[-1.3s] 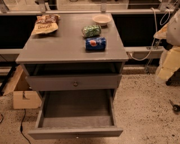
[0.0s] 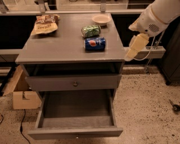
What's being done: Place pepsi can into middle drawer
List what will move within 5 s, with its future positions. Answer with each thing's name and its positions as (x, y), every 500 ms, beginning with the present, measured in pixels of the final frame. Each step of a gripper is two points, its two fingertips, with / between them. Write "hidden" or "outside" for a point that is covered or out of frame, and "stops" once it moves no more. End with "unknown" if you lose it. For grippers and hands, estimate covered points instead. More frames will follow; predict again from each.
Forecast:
blue pepsi can: (96, 44) (96, 44) (96, 44) (96, 44) (96, 44) (93, 43) (89, 42) (91, 49) (92, 53) (92, 54) (94, 67)
white gripper with yellow fingers: (127, 59)/(131, 45) (121, 56)/(125, 42) (115, 53)/(118, 38) (108, 51)/(111, 37) (102, 52)/(104, 39) (99, 49)/(100, 38) (95, 46)/(97, 35) (98, 53)/(99, 42) (99, 57)/(100, 46) (99, 59)/(101, 48) (101, 73)/(103, 61)

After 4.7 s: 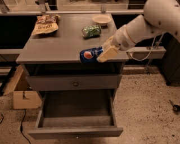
blue pepsi can: (92, 55) (96, 73) (99, 91) (98, 96) (97, 101) (94, 105) (91, 108) (88, 108) (86, 107) (84, 106) (86, 108)
white gripper with yellow fingers: (99, 60)/(101, 49) (102, 79)/(104, 67) (104, 98)/(107, 86) (103, 102)/(106, 91) (101, 107)/(105, 96) (97, 111)/(101, 101) (94, 113)/(98, 104) (91, 113)/(95, 104) (89, 111)/(93, 103) (87, 110)/(91, 103) (86, 112)/(91, 102)

